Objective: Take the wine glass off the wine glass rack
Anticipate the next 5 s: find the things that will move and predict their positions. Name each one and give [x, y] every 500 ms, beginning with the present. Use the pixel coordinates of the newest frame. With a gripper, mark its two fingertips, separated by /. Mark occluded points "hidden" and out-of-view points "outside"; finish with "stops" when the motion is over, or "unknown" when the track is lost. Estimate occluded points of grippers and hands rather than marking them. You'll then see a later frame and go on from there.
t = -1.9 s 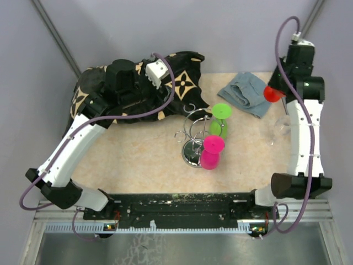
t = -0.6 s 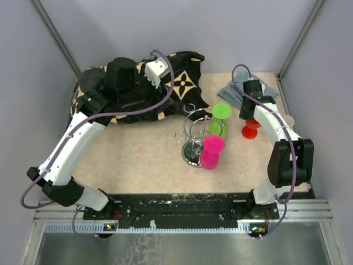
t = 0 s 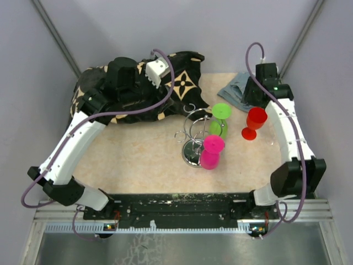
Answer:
green wine glass: [220, 121] [220, 121] [220, 121] [220, 121] [223, 122] [226, 122] [228, 122] [232, 119] [239, 96] [229, 68] [205, 52]
robot's left gripper: [160, 88]/[173, 102] [148, 74]/[160, 76] [146, 88]/[152, 81] [147, 86]/[151, 79] [147, 86]/[152, 79] [148, 88]/[152, 82] [148, 89]/[152, 81] [149, 90]/[152, 83] [148, 88]/[152, 81] [152, 75]/[153, 67] [165, 65]/[164, 59]
robot's right gripper: [246, 101]/[256, 104] [229, 93]/[239, 97] [226, 107]/[231, 111] [228, 106]/[232, 110] [228, 108]/[230, 109] [231, 108]/[231, 108] [234, 106]/[234, 106] [239, 104]/[239, 104] [253, 90]/[253, 90] [253, 53]/[253, 53] [228, 42]/[227, 42]

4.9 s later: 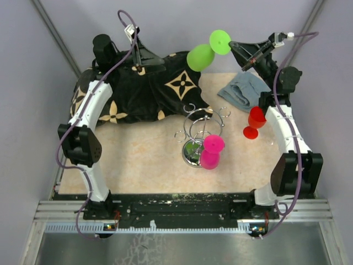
green wine glass: [207, 52] [191, 52] [183, 52] [176, 53] [151, 75] [127, 97] [108, 119] [108, 137] [109, 143] stops
robot's left gripper: [164, 67]/[163, 61] [171, 60]/[168, 55] [176, 59]/[173, 55] [176, 58]/[175, 57] [137, 47]/[137, 47] [120, 94]/[120, 94] [116, 120]/[116, 120] [114, 143]/[114, 143] [113, 144]/[119, 147] [106, 111]/[119, 118] [119, 86]/[132, 88]
robot's right gripper: [229, 43]/[229, 43] [214, 44]/[214, 44] [211, 45]/[211, 45] [209, 49]/[208, 50] [214, 49]/[209, 53] [230, 42]/[234, 44] [237, 88]/[247, 92] [239, 103]/[249, 107] [238, 103]/[249, 106] [236, 111]/[246, 115] [232, 133]/[238, 139]

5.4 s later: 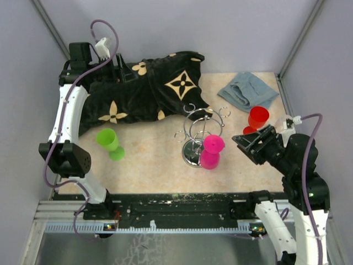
robot's left gripper: [127, 78]/[138, 77] [127, 75]/[138, 74] [130, 77]/[141, 75] [133, 75]/[144, 74] [158, 81]/[165, 81] [166, 111]/[169, 107] [183, 136]/[192, 132] [198, 145]/[210, 141] [207, 154]/[218, 147] [206, 155]/[216, 149] [208, 152]/[215, 147]
robot's right gripper: [234, 136]/[238, 144] [229, 134]/[233, 141] [228, 136]/[231, 143] [229, 115]/[233, 123] [236, 74]/[244, 83] [246, 64]/[259, 74] [247, 81]/[260, 90] [251, 85]/[265, 94] [251, 92]/[265, 100] stops

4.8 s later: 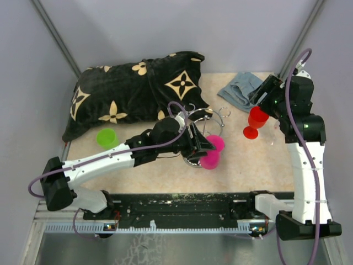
pink wine glass: [212, 152] [212, 152] [210, 151] [212, 152] [213, 153] [219, 158] [230, 154] [242, 138] [210, 58] [182, 39] [193, 81]
robot's left gripper: [208, 153]/[216, 148] [209, 151]/[213, 148] [210, 149]/[211, 148] [212, 148]/[212, 148] [217, 149]/[217, 149] [221, 154]/[221, 154] [227, 155]/[227, 155] [236, 147]/[236, 147] [219, 70]/[219, 70] [181, 73]/[181, 73] [187, 115]/[187, 115]
robot's right gripper: [251, 94]/[265, 103] [251, 96]/[264, 104] [250, 96]/[263, 105] [249, 97]/[263, 105] [249, 97]/[262, 105] [249, 97]/[262, 105] [254, 98]/[268, 107] [272, 88]/[287, 99] [270, 75]/[285, 86] [235, 38]/[246, 44] [222, 52]/[230, 56]

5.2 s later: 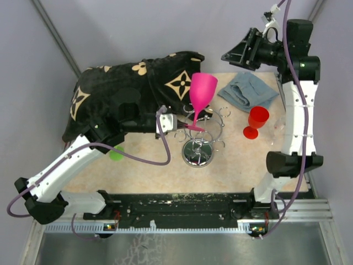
pink wine glass: [201, 98] [207, 110] [212, 121] [217, 132] [227, 114] [265, 99] [289, 128] [284, 146] [282, 148] [279, 151] [279, 151]
robot's left gripper: [188, 126]/[188, 126] [187, 140]/[187, 140] [189, 145]/[189, 145] [191, 148]/[191, 148] [198, 121]/[198, 130] [181, 81]/[188, 91] [161, 79]/[170, 84] [142, 79]/[151, 81] [124, 86]/[134, 88] [122, 89]/[131, 91] [121, 91]/[130, 92]
robot's right gripper: [222, 58]/[230, 62] [217, 91]/[224, 93] [215, 106]/[222, 106] [213, 120]/[214, 120] [221, 101]/[222, 101] [270, 80]/[270, 81] [290, 115]/[291, 115] [285, 141]/[285, 142] [283, 138]/[283, 139] [279, 140]/[280, 141] [275, 132]/[285, 138]

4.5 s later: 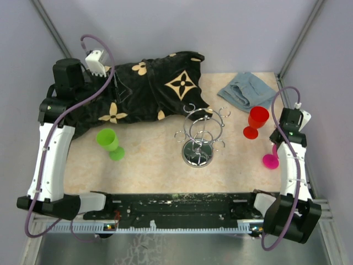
green wine glass: [110, 144] [110, 144] [110, 144] [110, 144] [110, 144] [116, 114] [133, 82] [162, 89] [168, 91] [159, 88] [152, 79]
robot's left gripper: [122, 89]/[131, 91] [122, 91]/[130, 92] [100, 105]/[111, 103] [95, 131]/[108, 131] [96, 139]/[107, 140] [102, 135]/[102, 135] [136, 84]/[136, 84] [156, 84]/[156, 84] [158, 86]/[158, 86] [148, 83]/[148, 83] [139, 77]/[139, 77]
robot's right gripper: [279, 140]/[280, 141] [275, 132]/[284, 139] [287, 106]/[300, 114] [284, 109]/[296, 116] [284, 108]/[296, 116] [285, 107]/[297, 114] [291, 102]/[304, 110] [271, 92]/[284, 98] [206, 67]/[218, 67] [174, 80]/[187, 78] [167, 77]/[181, 77]

